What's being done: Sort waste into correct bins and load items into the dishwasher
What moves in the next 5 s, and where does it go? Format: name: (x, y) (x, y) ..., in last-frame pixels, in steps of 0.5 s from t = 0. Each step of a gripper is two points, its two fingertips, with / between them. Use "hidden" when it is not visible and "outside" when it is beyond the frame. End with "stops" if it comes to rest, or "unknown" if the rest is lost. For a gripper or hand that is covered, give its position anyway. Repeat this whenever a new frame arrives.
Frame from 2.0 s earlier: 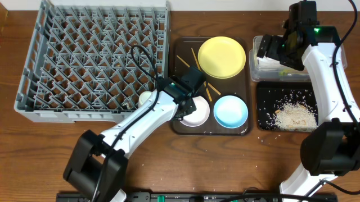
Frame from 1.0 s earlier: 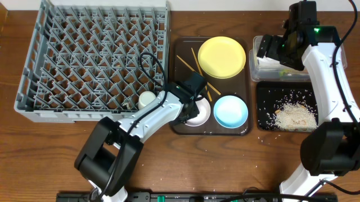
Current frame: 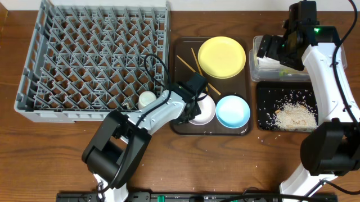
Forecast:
pale pink bowl: (200, 109) (197, 98) (169, 70) (116, 43) (116, 52) (129, 54) (131, 57) (135, 58) (140, 61) (145, 67) (147, 74)
robot's left gripper: (187, 116)/(188, 115) (183, 100)/(184, 100) (155, 71)/(156, 71) (101, 48)/(102, 48) (106, 54)/(107, 54) (118, 56)/(119, 56) (120, 58)/(121, 58) (122, 61)/(123, 61) (127, 63)/(128, 63) (138, 65)/(147, 66) (149, 68)/(161, 72)

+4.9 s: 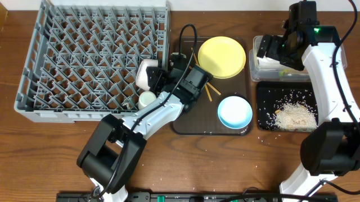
robot's left gripper: (148, 68)/(160, 72) (166, 65)/(183, 68) (179, 86)/(196, 86) (182, 88)/(198, 86) (193, 91)/(210, 90) (201, 93)/(216, 93) (207, 96)/(224, 96) (208, 96)/(225, 97) (211, 95)/(228, 96) (216, 98)/(232, 99) (216, 104)/(227, 105)

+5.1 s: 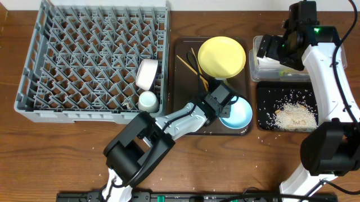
light blue bowl: (235, 112) (232, 110) (220, 100) (205, 88) (183, 73) (170, 54) (146, 33) (130, 30) (130, 31) (134, 29) (139, 31)
robot's left gripper: (218, 103)/(228, 104) (220, 106)/(221, 106) (208, 99)/(209, 99) (182, 72)/(183, 72) (157, 60)/(158, 60) (149, 56)/(150, 56) (119, 20)/(121, 20) (114, 29)/(114, 29) (118, 30)/(118, 30) (121, 26)/(122, 26) (125, 30)/(129, 32)

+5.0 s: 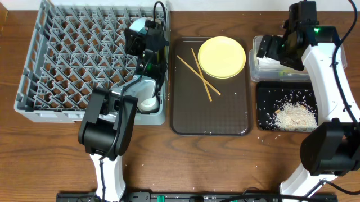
light blue bowl: (139, 31) (151, 40) (150, 43) (149, 43) (151, 48) stops
yellow plate: (222, 57) (222, 57) (222, 57) (222, 57) (222, 57) (222, 57) (222, 57) (222, 57) (222, 57) (225, 60) (217, 63)
wooden chopstick: (199, 75) (199, 75) (199, 75) (199, 75) (199, 75) (199, 75) (199, 75) (188, 81) (178, 84) stops
wooden chopstick: (201, 75) (201, 75) (201, 75) (201, 75) (201, 75) (201, 75) (201, 75) (196, 76) (186, 79) stops
robot's left gripper: (125, 30)/(129, 32) (136, 32)/(147, 36) (132, 30)/(149, 34) (132, 22)/(153, 25) (140, 36)/(162, 43) (179, 39)/(205, 39) (198, 67)/(215, 63) (206, 72)/(220, 68) (204, 70)/(216, 67) (204, 66)/(205, 65) (193, 67)/(194, 66)

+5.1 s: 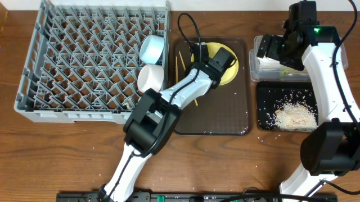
yellow plate: (215, 64) (213, 64) (213, 67) (213, 67) (213, 67) (214, 67) (215, 68) (212, 70) (215, 75) stops
robot's left gripper: (192, 65)/(193, 65) (194, 56)/(195, 56) (181, 54)/(201, 51) (180, 51)/(200, 51) (188, 66)/(205, 68) (190, 71)/(204, 70) (193, 69)/(194, 69) (188, 69)/(189, 69) (191, 52)/(192, 52) (188, 79)/(196, 77) (194, 86)/(202, 82)

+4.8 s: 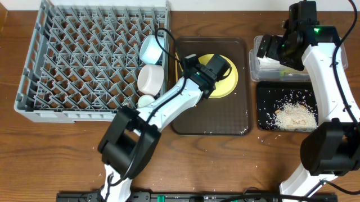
yellow plate: (214, 76) (215, 76) (220, 72) (222, 72) (218, 75) (218, 75) (218, 75) (218, 75) (218, 75) (226, 72) (224, 67)
robot's left gripper: (192, 85)/(200, 82) (195, 89)/(203, 85) (199, 81)/(206, 77) (198, 77)/(199, 77) (194, 65)/(195, 65) (195, 79)/(211, 75) (191, 96)/(207, 90) (198, 92)/(212, 87) (198, 87)/(209, 81) (205, 83)/(206, 83) (202, 79)/(203, 78)

